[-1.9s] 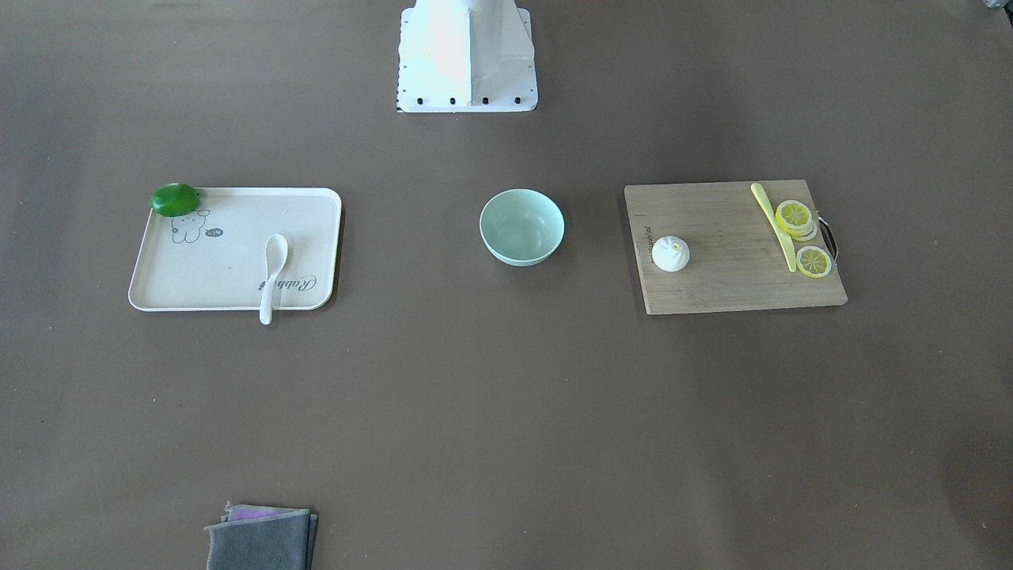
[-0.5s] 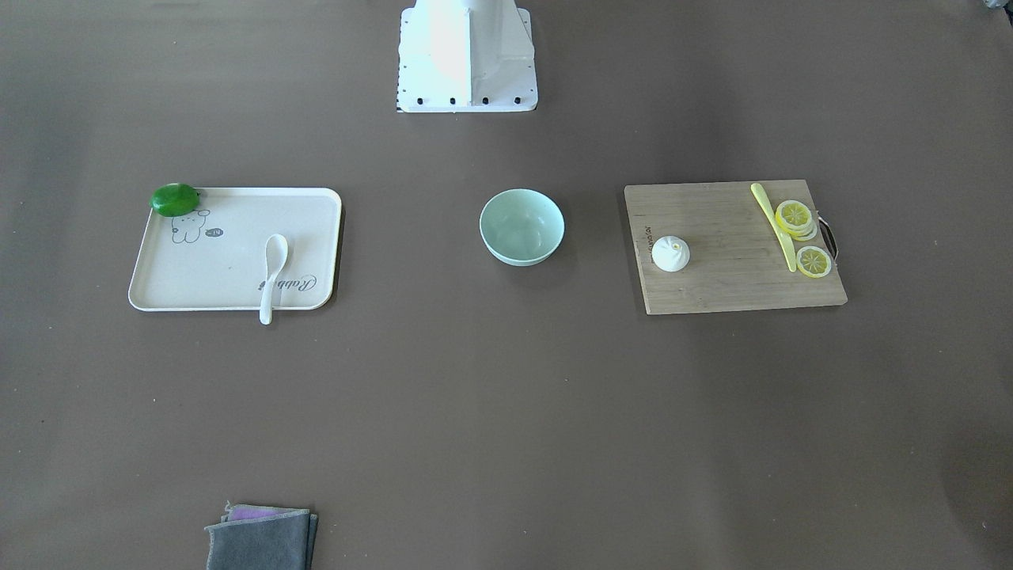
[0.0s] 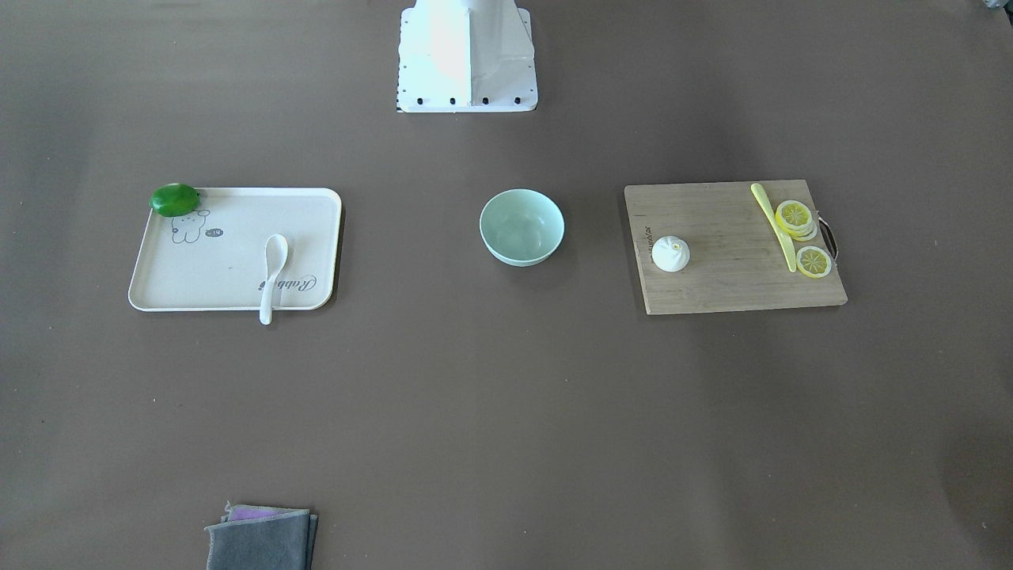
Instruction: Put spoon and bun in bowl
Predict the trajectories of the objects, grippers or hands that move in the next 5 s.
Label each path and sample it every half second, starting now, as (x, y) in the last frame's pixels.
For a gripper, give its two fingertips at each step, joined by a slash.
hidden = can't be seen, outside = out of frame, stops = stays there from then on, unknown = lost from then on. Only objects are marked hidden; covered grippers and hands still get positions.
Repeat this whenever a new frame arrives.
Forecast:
white ceramic spoon: (274, 275) (274, 275) (274, 275) (277, 275) (280, 275) (311, 267) (376, 248) (441, 229) (481, 225) (495, 234) (510, 244)
robot's left gripper: outside outside outside outside outside outside outside outside outside outside outside/(958, 180)
robot's right gripper: outside outside (116, 259)/(52, 273) (262, 284)/(206, 289) (289, 287)/(250, 288) (288, 281)/(276, 282) (325, 272)/(314, 272) (427, 236)/(417, 233) (506, 225)/(497, 222) (521, 227)/(487, 218) (503, 226)/(445, 217)

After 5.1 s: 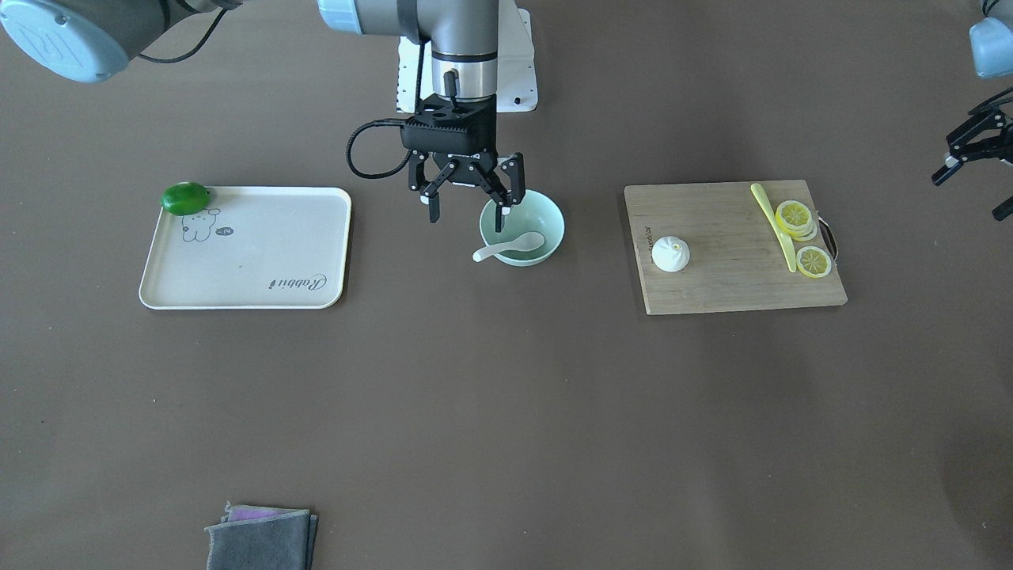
white bun: (671, 253) (671, 253) (671, 254) (671, 254) (659, 253) (611, 244) (568, 234) (533, 222) (516, 215) stops
robot's left gripper: (991, 216)/(933, 183) (868, 247)/(814, 216) (747, 262)/(698, 233) (703, 263)/(664, 240) (682, 259)/(669, 251) (639, 250)/(633, 246) (558, 228)/(555, 226) (527, 212)/(503, 194) (552, 216)/(506, 182) (698, 253)/(646, 223) (903, 251)/(845, 218)
robot's right gripper: (488, 230)/(428, 222) (365, 235)/(296, 236) (256, 238)/(184, 253) (228, 241)/(157, 260) (227, 243)/(157, 261) (227, 243)/(157, 261) (228, 244)/(158, 262) (229, 245)/(158, 263) (222, 248)/(151, 265) (140, 261)/(63, 275) outside

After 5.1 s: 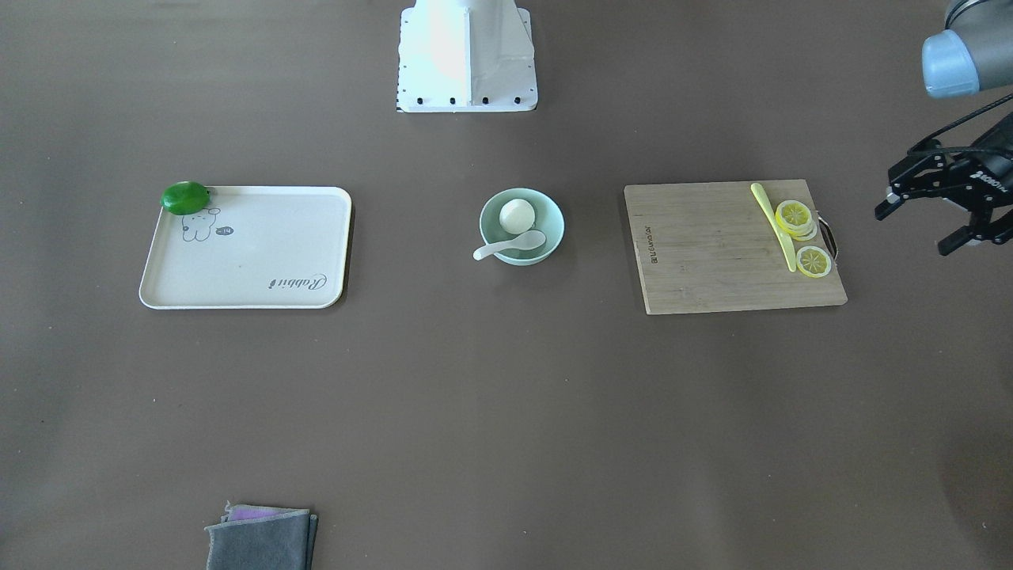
robot's left gripper: (937, 249)/(877, 216) outside outside outside stops

